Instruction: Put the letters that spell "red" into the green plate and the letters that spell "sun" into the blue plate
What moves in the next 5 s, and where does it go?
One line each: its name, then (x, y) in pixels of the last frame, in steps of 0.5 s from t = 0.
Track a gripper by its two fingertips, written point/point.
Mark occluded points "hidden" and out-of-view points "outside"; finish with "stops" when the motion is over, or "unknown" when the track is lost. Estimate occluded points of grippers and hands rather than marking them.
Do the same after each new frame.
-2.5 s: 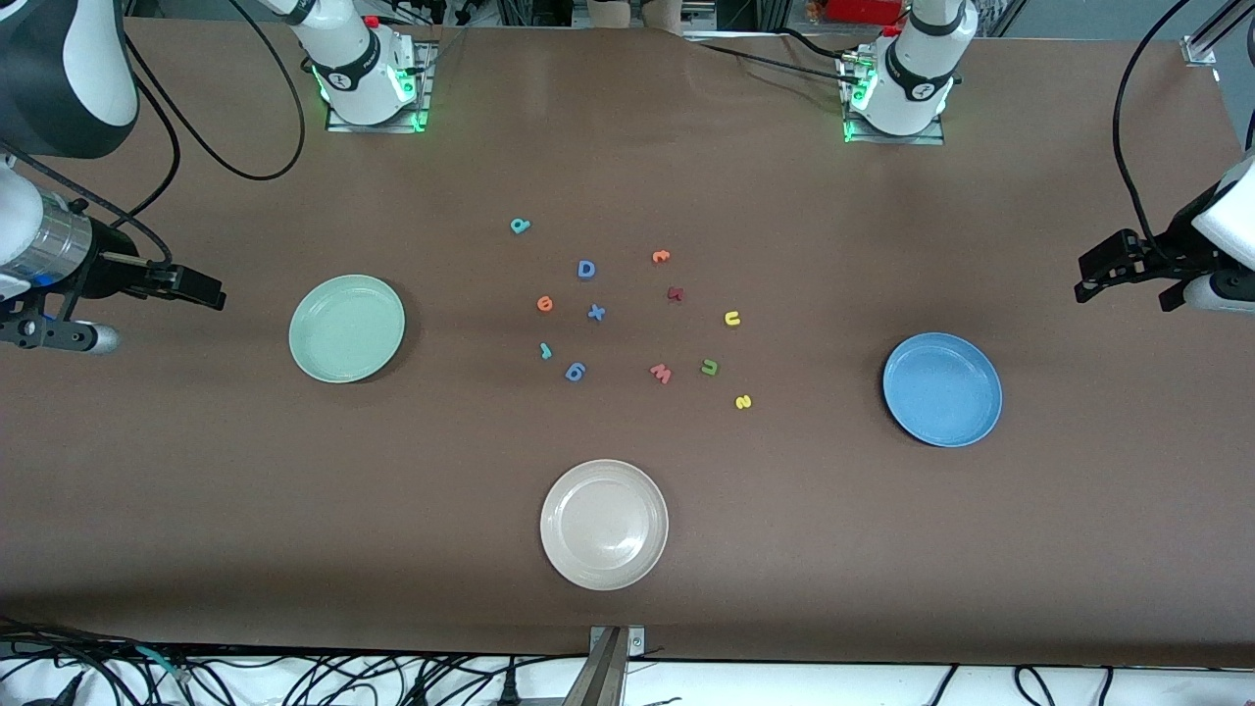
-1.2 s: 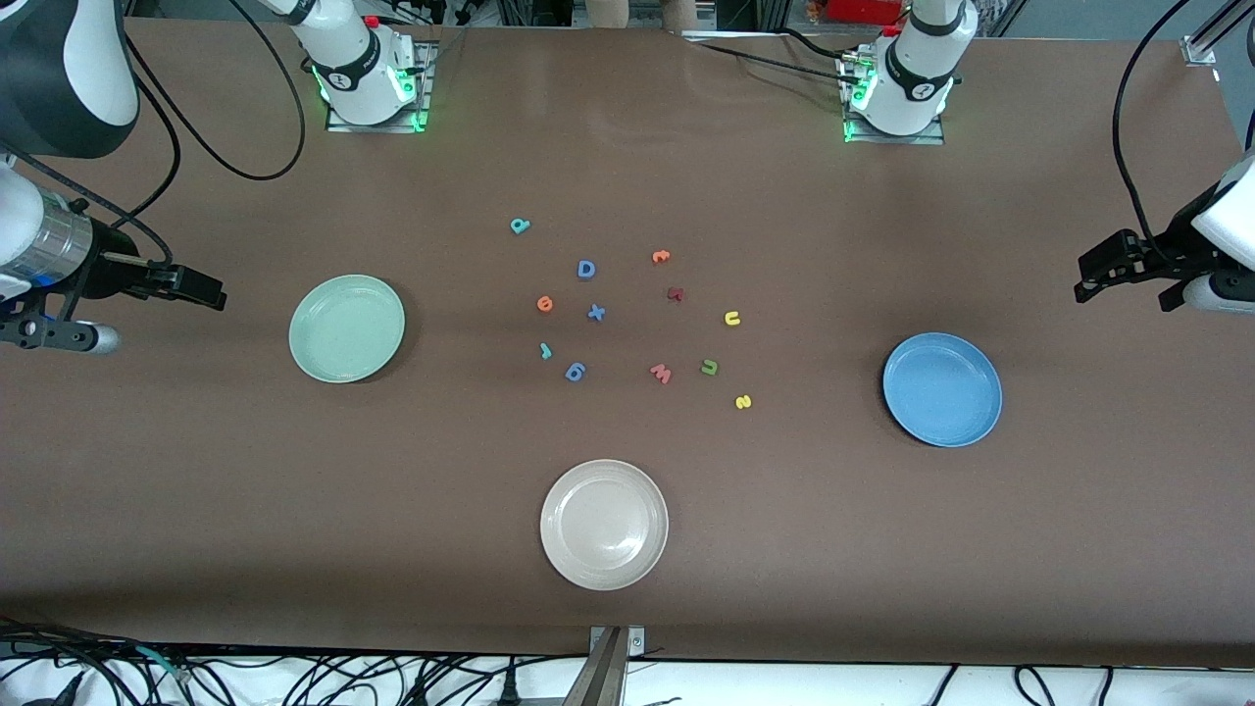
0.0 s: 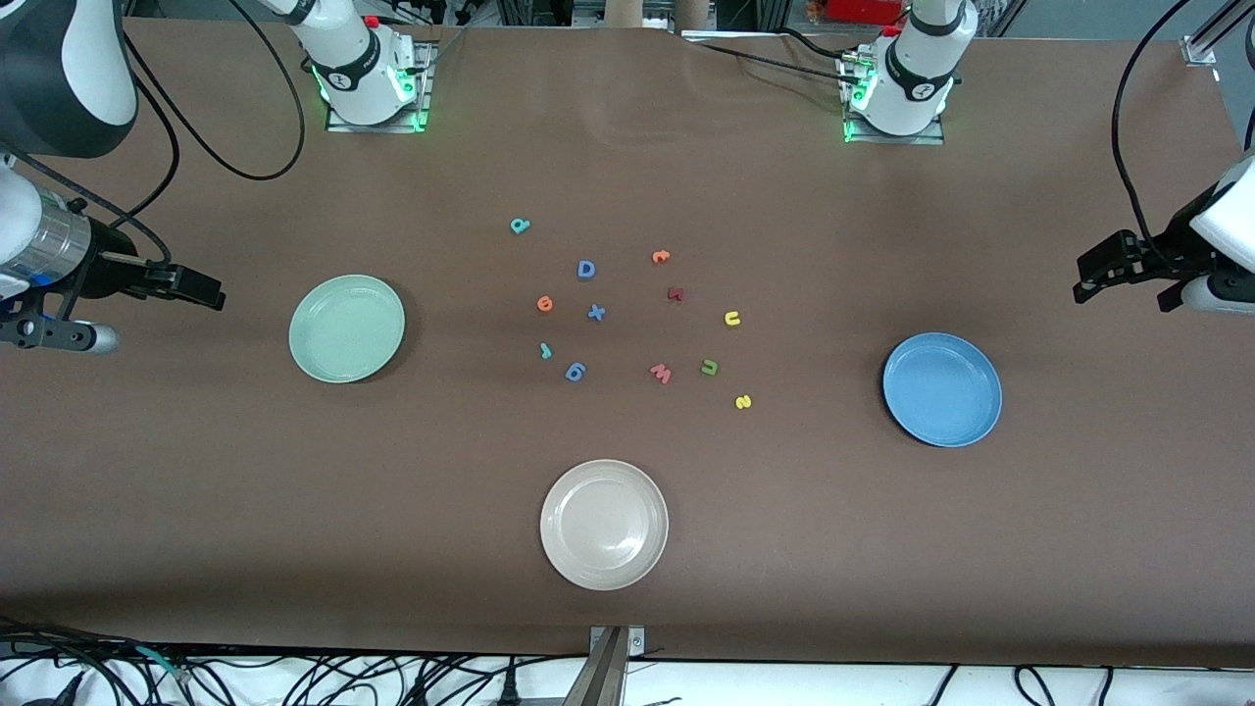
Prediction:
robot's left gripper: (1079, 296)/(1158, 304) (1079, 296)/(1157, 304) (1079, 296)/(1157, 304) (1079, 296)/(1157, 304) (1079, 296)/(1157, 304) (1079, 296)/(1157, 304) (1079, 296)/(1157, 304) (1079, 296)/(1157, 304) (1046, 315)/(1115, 323) (916, 379)/(970, 387) (739, 365)/(794, 371)

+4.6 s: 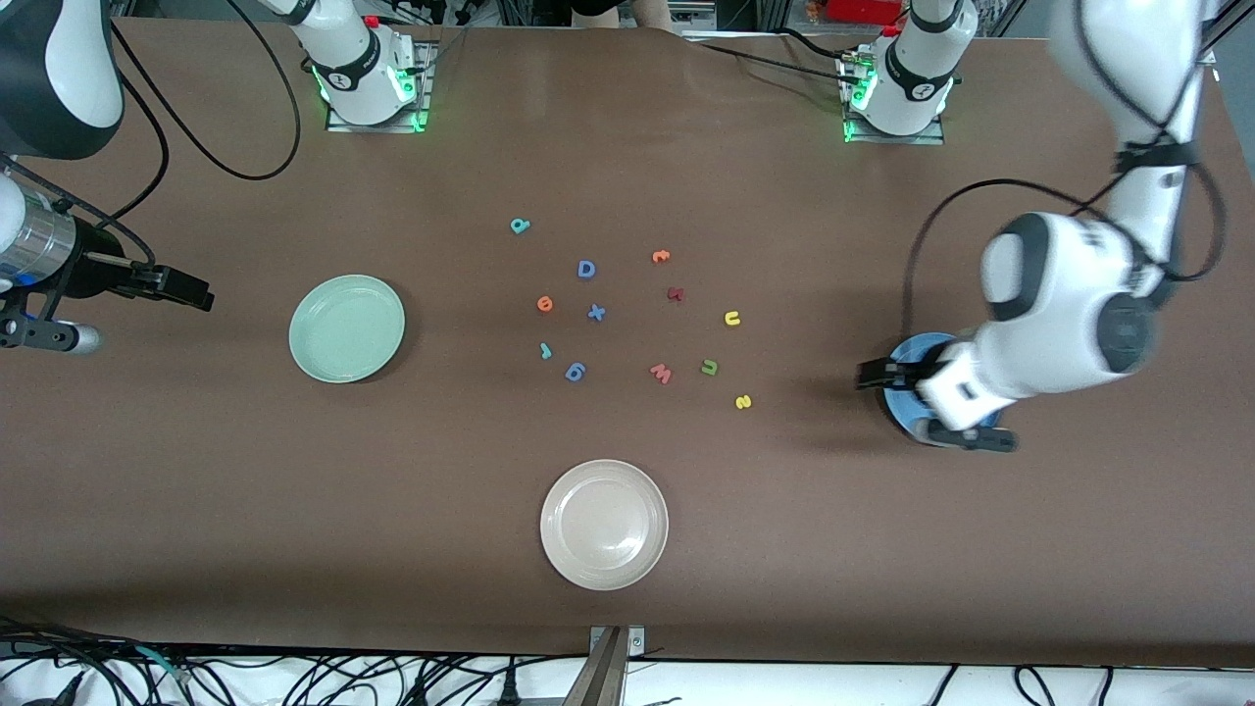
robot's left gripper: (862, 383)/(916, 392) (720, 357)/(775, 362) (705, 325)/(754, 328) (708, 310)/(756, 314) (706, 307)/(753, 311) (710, 315)/(755, 319) (716, 320)/(741, 322) (721, 321)/(736, 322) (764, 344)/(779, 343) (871, 383)/(888, 384) (922, 393)/(945, 399)
robot's right gripper: (140, 293)/(208, 304) (140, 293)/(208, 304) (140, 293)/(208, 304) (140, 293)/(208, 304) (142, 288)/(211, 300) (214, 290)/(280, 303) (348, 312)/(408, 331) (445, 295)/(494, 320) (508, 292)/(551, 316) (517, 301)/(557, 324) (531, 292)/(568, 313)

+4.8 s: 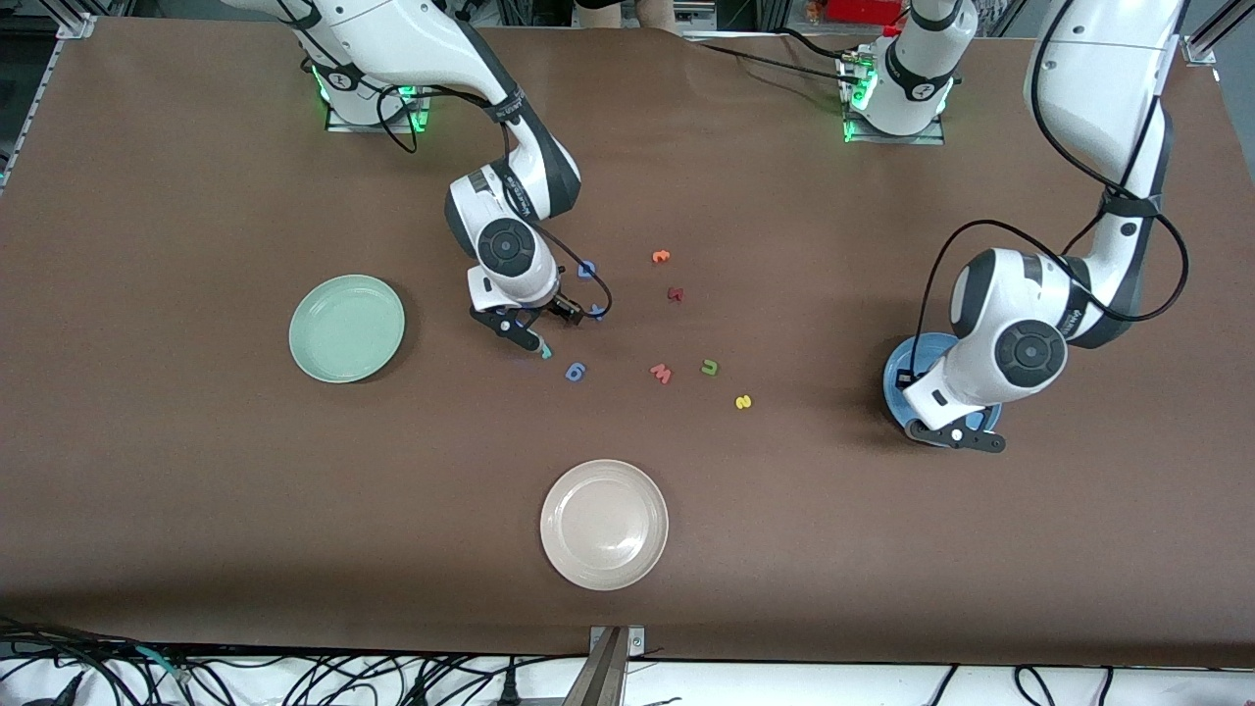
yellow letter s: (743, 402) (743, 402) (743, 402) hidden hidden hidden hidden hidden hidden (941, 416) (941, 416)
robot's left gripper: (914, 392)/(931, 395) (882, 397)/(924, 406) (769, 390)/(822, 395) (724, 402)/(774, 401) (723, 403)/(764, 401) (727, 404)/(746, 402) (735, 408)/(750, 406) (824, 422)/(839, 422) (924, 410)/(940, 412) (907, 394)/(956, 405) (793, 392)/(846, 402)
robot's right gripper: (528, 292)/(568, 315) (540, 297)/(560, 310) (539, 299)/(557, 310) (537, 300)/(549, 307) (475, 292)/(488, 300) (360, 288)/(375, 294) (323, 283)/(337, 288) (325, 287)/(339, 291) (322, 288)/(341, 294) (312, 286)/(359, 300) (386, 258)/(430, 281)

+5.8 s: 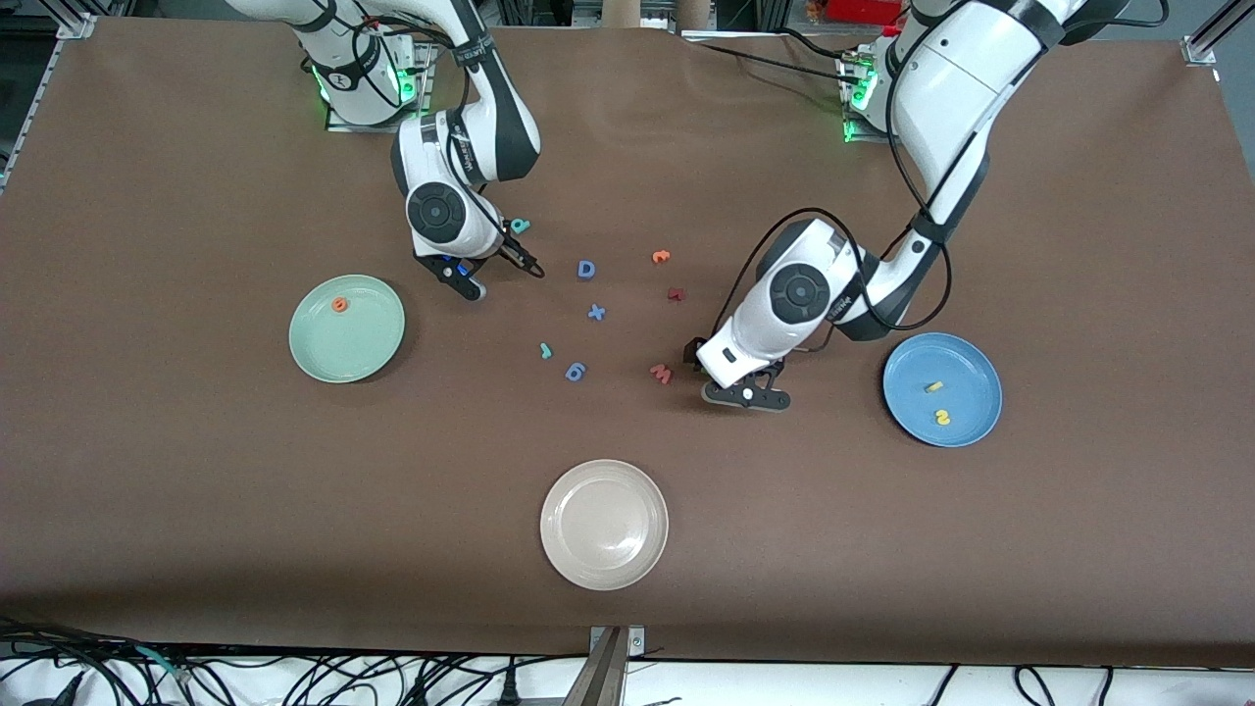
teal letter d: (520, 225) hidden hidden hidden hidden hidden hidden hidden (500, 241) hidden hidden
robot's left gripper: (697, 364)/(747, 372) (689, 359)/(739, 365) (689, 359)/(738, 365) (688, 358)/(731, 364) (697, 363)/(716, 365) (700, 363)/(714, 365) (704, 368)/(719, 370) (776, 393)/(792, 395) (896, 400)/(912, 403) (938, 383)/(963, 388) (952, 389)/(1011, 396)
robot's right gripper: (485, 225)/(523, 255) (502, 214)/(537, 244) (494, 208)/(528, 238) (510, 213)/(538, 241) (508, 207)/(536, 235) (509, 207)/(535, 233) (519, 215)/(527, 224) (519, 217)/(523, 222) (511, 230)/(515, 235) (481, 250)/(486, 254) (395, 269)/(402, 273)

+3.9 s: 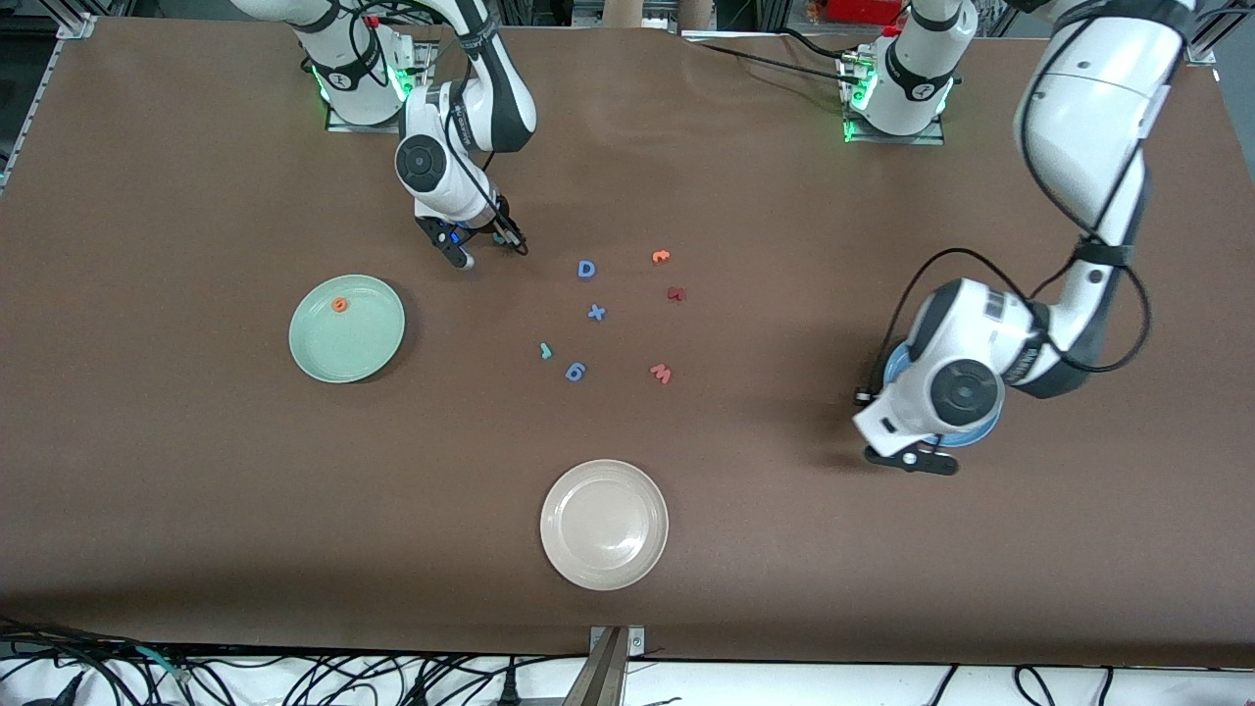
teal letter d: (500, 241) hidden hidden hidden hidden hidden hidden hidden (373, 304) stops
robot's left gripper: (877, 403)/(893, 405) (940, 384)/(960, 388) (947, 388)/(1004, 396) (989, 378)/(1054, 380) (1029, 342)/(1096, 336) (1045, 301)/(1119, 297) (1052, 318)/(1130, 314) (1045, 316)/(1119, 312) (1041, 295)/(1114, 291) (1041, 273)/(1115, 270) (1053, 271)/(1129, 268)
robot's right gripper: (512, 228)/(516, 233) (491, 246)/(496, 250) (409, 266)/(415, 270) (353, 280)/(359, 284) (376, 288)/(382, 291) (368, 286)/(387, 295) (373, 297)/(416, 320) (418, 321)/(471, 328) (476, 340)/(527, 326) (509, 362)/(556, 343) (521, 361)/(563, 342)

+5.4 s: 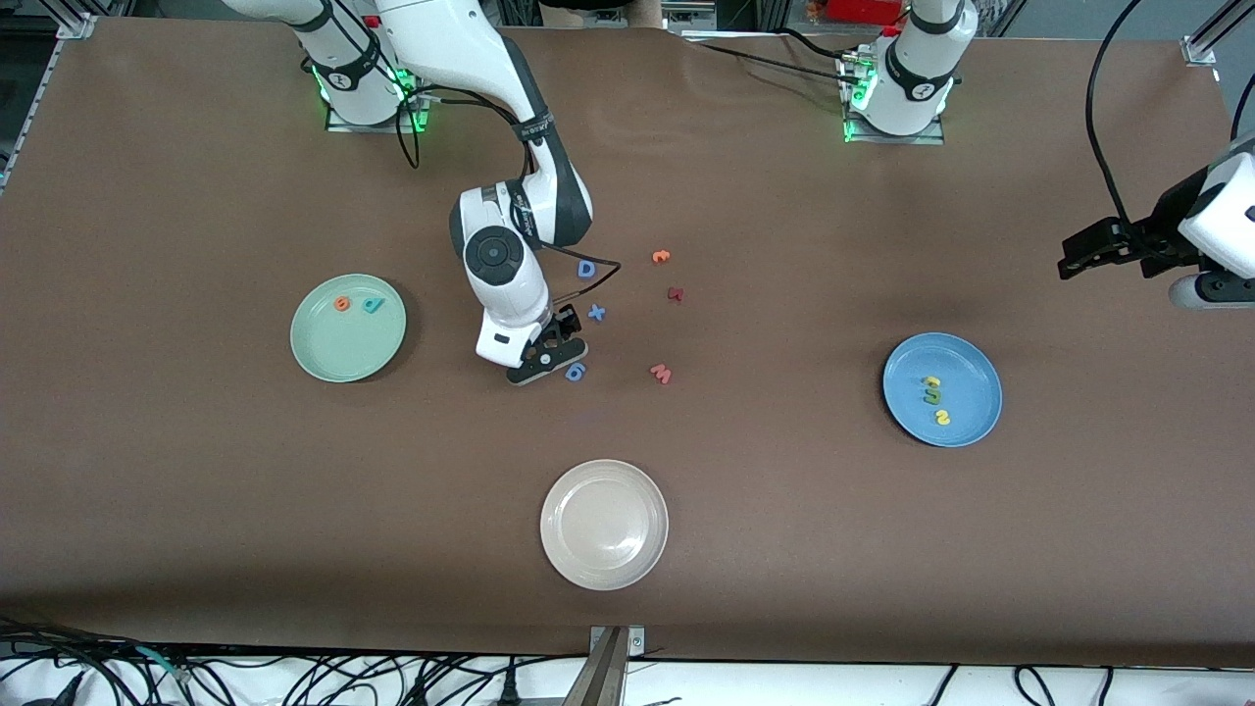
robot's right gripper: (524, 359)/(565, 340) (526, 358)/(562, 342) (523, 360)/(559, 344) (532, 360)/(553, 351) (539, 359)/(547, 355) (481, 376)/(491, 373) (374, 372)/(385, 371) (339, 336)/(349, 337) (357, 328)/(366, 330) (347, 329)/(363, 331) (303, 338)/(354, 346)

